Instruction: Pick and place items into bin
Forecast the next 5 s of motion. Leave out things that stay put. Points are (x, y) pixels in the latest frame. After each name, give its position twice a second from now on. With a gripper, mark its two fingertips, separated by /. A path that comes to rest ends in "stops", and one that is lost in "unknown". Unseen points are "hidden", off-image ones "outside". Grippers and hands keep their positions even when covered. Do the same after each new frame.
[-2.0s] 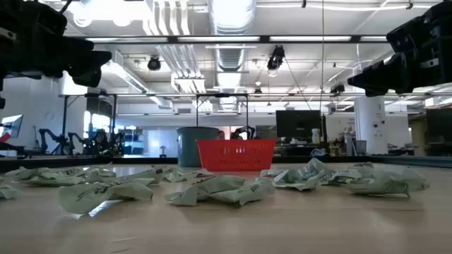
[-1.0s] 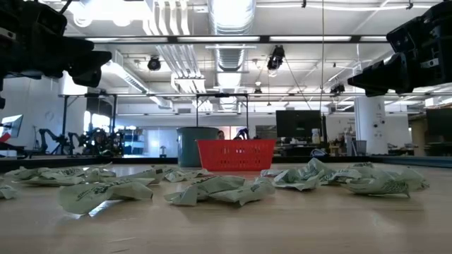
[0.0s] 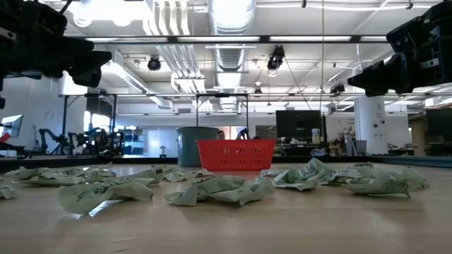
robot's left gripper: (110, 65)/(95, 58) (110, 65)/(95, 58) (110, 65)/(95, 58) (111, 58)/(97, 49) (109, 14)/(95, 2) (113, 4)/outside (128, 29)/(128, 29) (141, 74)/(142, 72) (150, 80)/(145, 71) (154, 76)/(148, 68) (156, 73)/(151, 66)
robot's right gripper: (352, 82)/(348, 83) (352, 82)/(348, 83) (350, 75)/(347, 79) (348, 46)/(345, 51) (347, 45)/(344, 50) outside (327, 21)/(324, 24) (317, 58)/(318, 60) (331, 64)/(330, 67) (355, 83)/(353, 86) (356, 115)/(352, 118)

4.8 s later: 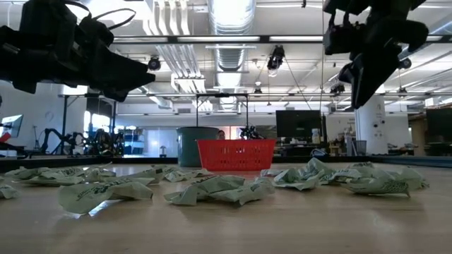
crumpled paper wrapper: (362, 167) (362, 167) (362, 167) (362, 167) (362, 167) (355, 167) (342, 147) (294, 103) (265, 110) (248, 151) (245, 159)
robot's left gripper: (154, 75)/(149, 68) (156, 74)/(152, 68) (155, 87)/(151, 83) (156, 88)/(152, 85) (156, 88)/(152, 85) (156, 88)/(152, 85) (156, 88)/(152, 86) (156, 88)/(152, 85) (156, 85)/(153, 82) (156, 85)/(152, 82) (154, 96)/(150, 94)
robot's right gripper: (359, 106)/(355, 109) (359, 142)/(355, 141) (357, 156)/(353, 154) (371, 171)/(366, 169) (369, 173)/(366, 172) (366, 172)/(366, 172) (342, 151)/(342, 151) (294, 93)/(294, 93) (258, 110)/(258, 110) (252, 117)/(253, 117) (250, 114)/(252, 115)

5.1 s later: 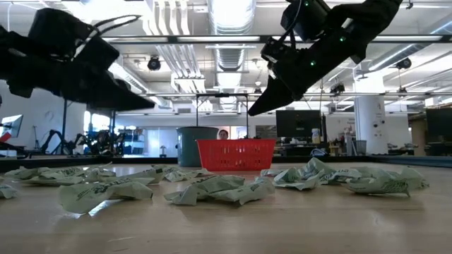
crumpled paper wrapper: (165, 170) (165, 170) (165, 170) (166, 170) (172, 164) (190, 121) (216, 94) (230, 145) (232, 160) stops
robot's left gripper: (153, 107)/(148, 106) (159, 110)/(154, 110) (167, 151)/(161, 153) (169, 171)/(162, 173) (168, 169)/(167, 169) (189, 111)/(189, 111) (214, 95)/(215, 95) (229, 115)/(230, 115) (226, 99)/(229, 101) (205, 83)/(203, 83) (199, 81)/(197, 82)
robot's right gripper: (250, 114)/(251, 114) (258, 108)/(256, 108) (268, 96)/(267, 97) (280, 94)/(279, 95) (280, 93)/(279, 94) (283, 98)/(281, 98) (283, 99)/(282, 99) (288, 105)/(286, 105) (296, 103)/(293, 104) (302, 94)/(299, 96) (290, 131)/(282, 132)

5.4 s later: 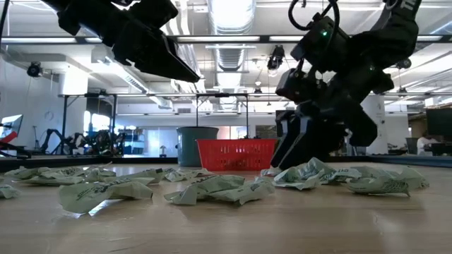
crumpled paper wrapper: (274, 172) (275, 172) (274, 155) (261, 96) (256, 109) (236, 116) (237, 146) (237, 158) stops
crumpled paper wrapper: (98, 168) (98, 168) (98, 168) (98, 168) (98, 168) (98, 168) (98, 168) (98, 168) (98, 168) (106, 166) (118, 163)
robot's left gripper: (197, 79)/(195, 80) (197, 79)/(195, 80) (198, 78)/(196, 79) (198, 78)/(196, 79) (198, 79)/(196, 79) (198, 79)/(196, 79) (171, 109)/(167, 110) (119, 139)/(115, 140) (100, 144)/(101, 145) (98, 166)/(101, 168) (111, 170)/(112, 171)
robot's right gripper: (279, 168)/(272, 166) (283, 177)/(278, 175) (280, 171)/(280, 171) (258, 94)/(258, 94) (251, 109)/(251, 109) (232, 117)/(233, 116) (242, 104)/(244, 103) (249, 100)/(248, 100) (251, 103)/(251, 103) stops

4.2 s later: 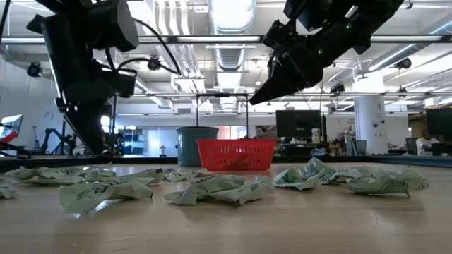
crumpled paper wrapper: (98, 168) (111, 165) (123, 161) (141, 155) (181, 138) (220, 121) (227, 148) (227, 155) stops
robot's left gripper: (95, 151)/(98, 153) (97, 170)/(100, 172) (116, 169)/(116, 169) (157, 144)/(157, 144) (208, 97)/(208, 97) (223, 117)/(224, 117) (222, 114)/(224, 116) (218, 119)/(221, 121) (218, 113)/(221, 115) stops
robot's right gripper: (251, 103)/(251, 103) (253, 105)/(252, 105) (253, 105)/(252, 105) (253, 105)/(252, 105) (253, 105)/(252, 105) (256, 108)/(255, 108) (268, 120)/(267, 120) (344, 147)/(341, 149) (364, 143)/(359, 145) (362, 149)/(350, 154) (372, 178)/(359, 180)

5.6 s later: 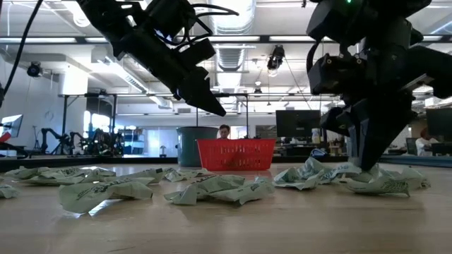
crumpled paper wrapper: (351, 171) (302, 116) (262, 95) (248, 121) (242, 152) stops
crumpled paper wrapper: (194, 174) (194, 174) (194, 174) (194, 174) (194, 174) (194, 174) (194, 174) (194, 174) (198, 170) (206, 141) (214, 112)
robot's left gripper: (219, 112)/(222, 114) (217, 114)/(220, 116) (213, 107)/(215, 109) (198, 106)/(199, 108) (188, 117)/(186, 118) (182, 140)/(181, 139) (186, 146)/(185, 144) (185, 156)/(184, 155) (187, 176)/(185, 176) (180, 174)/(180, 174) (181, 142)/(181, 142)
robot's right gripper: (363, 169)/(363, 169) (310, 107)/(310, 107) (269, 92)/(269, 92) (253, 118)/(253, 118) (253, 109)/(255, 107) (264, 85)/(264, 84) (270, 73)/(270, 73) (269, 76)/(269, 76) (268, 75)/(268, 74) stops

